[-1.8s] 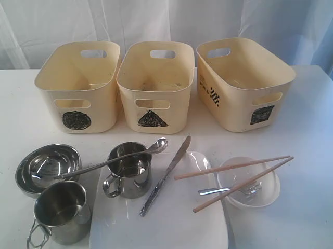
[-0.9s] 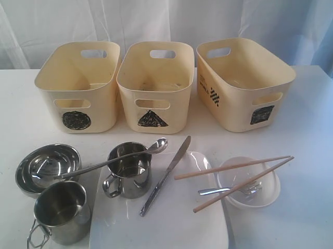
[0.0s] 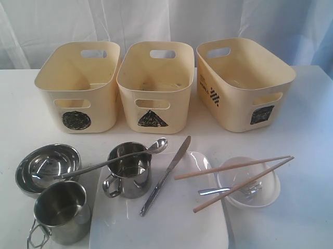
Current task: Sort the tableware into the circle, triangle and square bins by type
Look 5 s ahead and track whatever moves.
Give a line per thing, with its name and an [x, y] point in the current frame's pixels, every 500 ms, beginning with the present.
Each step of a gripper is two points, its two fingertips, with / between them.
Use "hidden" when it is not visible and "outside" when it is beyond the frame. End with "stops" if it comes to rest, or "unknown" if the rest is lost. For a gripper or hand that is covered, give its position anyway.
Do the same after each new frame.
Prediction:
black robot gripper: outside outside outside outside [260, 145]/[256, 136] [255, 163]/[250, 153] [265, 181]/[258, 170] [277, 187]/[250, 170] [267, 189]/[241, 173] [261, 192]/[237, 178] [258, 191]/[241, 180]

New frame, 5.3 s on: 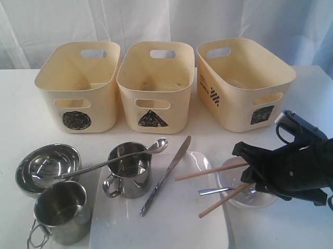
wooden chopstick: [246, 185] [247, 187] [249, 191] [250, 192] [221, 141] [192, 89] [167, 53] [159, 82] [157, 91] stops
wooden chopstick: [232, 167] [231, 165] [226, 165] [222, 166] stops
black robot gripper: [257, 189]/[242, 180] [252, 189]/[242, 182] [250, 187]/[243, 182] [249, 186]/[243, 182] [222, 131]/[217, 128] [195, 76]/[191, 74] [171, 32]/[166, 30] [162, 30]/[147, 27] [218, 81]/[199, 82] [239, 127]/[209, 129] [241, 143]/[211, 144]

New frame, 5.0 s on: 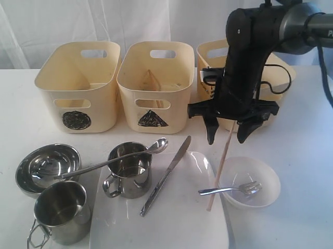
wooden chopstick: [222, 166] [222, 166] [231, 167] [222, 130] [186, 42] [161, 49] [167, 86] [166, 96] stops
steel fork: [232, 189] [232, 189] [259, 201] [263, 199] stops
black robot gripper: [241, 143]/[211, 144] [234, 155]/[215, 156] [226, 150]/[220, 152] [219, 109]/[212, 111] [192, 21]/[187, 19] [166, 30]/[156, 28] [201, 65]/[184, 67] [247, 118]/[232, 124] [294, 177]/[277, 183] [311, 210]/[295, 215] [296, 219]/[283, 228]

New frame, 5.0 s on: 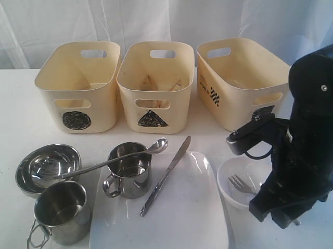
steel fork: [263, 199] [263, 199] [260, 200] [257, 200] [251, 170] [215, 91] [182, 66] [162, 91] [158, 94] stops
black robot gripper: [296, 219]/[283, 228] [293, 222]/[277, 236] [293, 227]/[280, 237] [293, 226]/[284, 233] [286, 197]/[277, 203] [242, 123]/[232, 125] [209, 79]/[196, 81] [197, 68]/[179, 73] [259, 85]/[236, 95] [300, 167]/[264, 182] [301, 182]/[263, 191]

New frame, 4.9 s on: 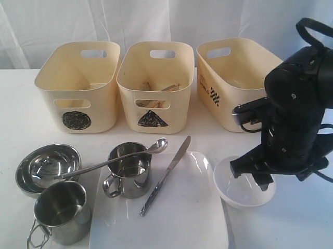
small white bowl: [245, 183] [245, 183] [245, 183] [243, 186] [242, 189] [243, 192] [243, 193] [243, 189] [243, 183] [219, 147] [180, 90]
white square plate: [159, 204] [159, 204] [158, 204] [156, 204] [154, 204] [153, 204] [153, 204] [151, 204] [148, 204] stops
steel mug with wire handle: [61, 214] [61, 214] [61, 214] [60, 215] [58, 215] [57, 216] [56, 216] [54, 217] [50, 218] stops
long steel spoon: [114, 160] [114, 160] [114, 160] [114, 159] [113, 158] [113, 157] [113, 157] [101, 161] [82, 170] [74, 174] [73, 175]
black robot gripper: [302, 180]/[264, 190] [296, 192]/[258, 196] [288, 202]/[255, 202] [280, 198]/[262, 198] [274, 195]/[268, 196] [276, 198]/[270, 198] [276, 201]/[265, 201] [276, 197]/[265, 196] [277, 186]/[270, 186] [254, 151]/[247, 151] [213, 99]/[207, 98]

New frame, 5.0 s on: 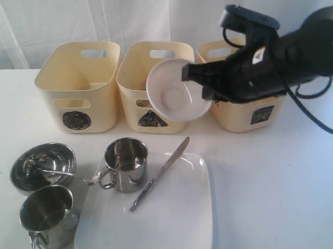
small white bowl: [180, 90] [143, 61] [110, 40] [93, 47] [90, 47] [89, 47] [88, 45] [89, 48] [92, 52] [94, 57] [96, 59]
black robot gripper: [213, 99]/[207, 98] [173, 70]/[167, 67] [137, 47]/[132, 43] [123, 52]/[118, 47] [121, 54]/[116, 49] [120, 54]/[115, 49] [119, 54]/[114, 48] [120, 55]/[115, 50] [123, 55]/[116, 49] [125, 54]/[118, 48] [126, 56]/[119, 49]

